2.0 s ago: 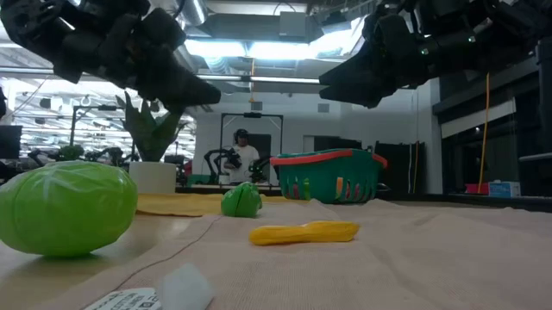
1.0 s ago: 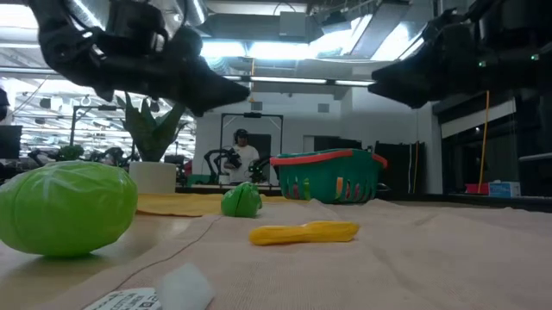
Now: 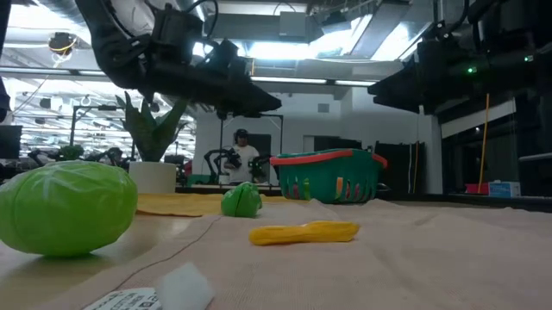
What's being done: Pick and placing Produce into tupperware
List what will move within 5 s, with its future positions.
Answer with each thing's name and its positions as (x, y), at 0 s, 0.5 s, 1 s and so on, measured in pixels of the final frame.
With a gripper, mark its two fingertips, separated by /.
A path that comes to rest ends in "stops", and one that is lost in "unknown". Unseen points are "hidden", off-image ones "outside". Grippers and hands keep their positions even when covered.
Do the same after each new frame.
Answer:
robot's left gripper: (276, 107)/(279, 104) (291, 104)/(294, 102) (290, 101)/(293, 99) (297, 114)/(301, 112) (310, 132)/(313, 130) (306, 133)/(309, 131) (310, 147)/(313, 146) (312, 155)/(315, 154) (311, 156)/(315, 155) (312, 141)/(318, 139) (289, 99)/(292, 97)
robot's right gripper: (367, 91)/(372, 100) (367, 93)/(372, 102) (369, 103)/(374, 111) (369, 103)/(374, 112) (369, 103)/(374, 112) (369, 104)/(374, 113) stops

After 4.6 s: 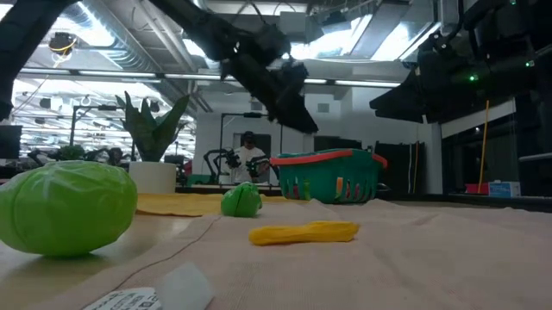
robot's left gripper: (311, 132)/(316, 130) (279, 90)/(282, 88) (233, 85)/(234, 83) (229, 84)/(229, 81) (230, 83)/(227, 75) (228, 76)/(217, 59) (192, 13)/outside outside outside (76, 95)/outside (85, 115)/outside
robot's right gripper: (369, 105)/(374, 113) (370, 107)/(373, 113) (373, 101)/(370, 108) (373, 101)/(370, 108) (373, 101)/(370, 109) (373, 101)/(370, 109) (377, 98)/(371, 106) (379, 91)/(374, 108) (406, 70)/(386, 99) (428, 55)/(399, 88) (429, 54)/(399, 88)

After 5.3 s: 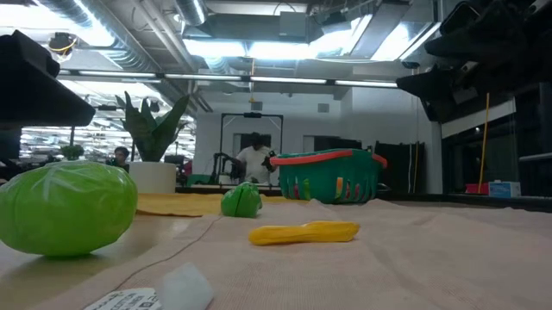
green toy cabbage: (66, 208) (66, 208) (66, 208) (66, 208) (77, 207) (91, 205) (94, 205) (97, 205) (111, 202) (111, 188) (147, 141)
robot's left gripper: (90, 116)/outside (94, 117)/outside (118, 147)/(25, 119) (130, 170)/(44, 153) (124, 227)/(33, 248) (148, 223)/(92, 237) (150, 223)/(102, 227) (154, 227)/(116, 226) (152, 228)/(129, 229) (152, 227)/(130, 227) (179, 167)/(156, 151)

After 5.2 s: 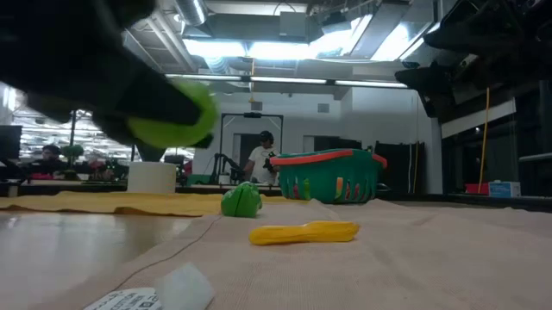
green toy cabbage: (171, 114) (243, 112) (279, 106) (306, 98) (322, 96) (319, 103) (314, 98) (311, 83) (313, 77) stops
robot's left gripper: (212, 140)/(201, 121) (275, 127)/(277, 115) (302, 131)/(306, 126) (330, 104)/(334, 99) (338, 101)/(342, 97) (336, 110)/(338, 107) (335, 114)/(336, 112) (331, 89)/(331, 83) stops
robot's right gripper: (426, 40)/(397, 76) (410, 43)/(393, 87) (398, 93)/(397, 134) (391, 57)/(385, 101) (355, 47)/(350, 91) (330, 62)/(329, 105) (328, 71)/(328, 114) (331, 67)/(328, 110) (330, 60)/(326, 104) (303, 52)/(300, 97) (300, 55)/(298, 90)

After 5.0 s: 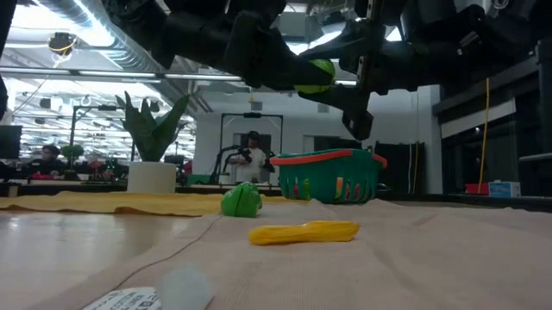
green toy cabbage: (314, 76) (314, 76) (315, 70) (316, 74) (317, 84) (317, 94) (319, 105) (323, 116) (326, 127) (328, 125) (329, 119)
robot's left gripper: (330, 86)/(330, 82) (329, 86)/(330, 82) (329, 81)/(328, 78) (311, 86)/(310, 84) (264, 74)/(261, 70) (233, 92)/(232, 86) (233, 95)/(233, 88) (233, 96)/(235, 88) stops
robot's right gripper: (300, 55)/(298, 90) (301, 56)/(298, 88) (303, 48)/(299, 80) (303, 48)/(298, 79) (303, 51)/(298, 79) (307, 83)/(305, 104) (310, 103)/(309, 115) (312, 128)/(317, 131) (315, 131)/(324, 131) (303, 127)/(310, 128) (316, 114)/(322, 117)

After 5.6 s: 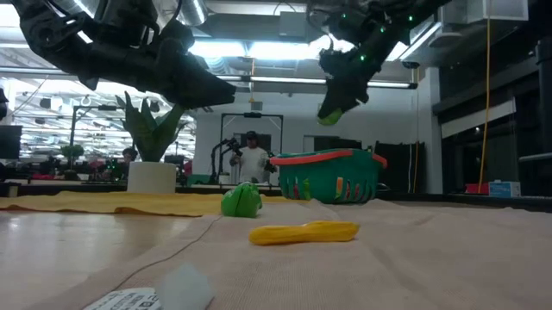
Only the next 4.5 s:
green toy cabbage: (330, 113) (331, 138) hidden hidden hidden hidden hidden hidden hidden hidden
robot's left gripper: (234, 100)/(235, 92) (234, 100)/(235, 93) (235, 100)/(235, 92) (235, 100)/(235, 92) (235, 100)/(235, 92) (235, 99)/(235, 93) (235, 100)/(235, 92) (236, 91)/(231, 82) (218, 91)/(221, 80) (210, 77)/(219, 63)
robot's right gripper: (320, 116)/(325, 119) (320, 139)/(326, 142) (311, 155)/(317, 159) (310, 164)/(316, 167) (304, 159)/(317, 166) (313, 124)/(323, 132) (331, 113)/(334, 123) (339, 105)/(335, 115) stops

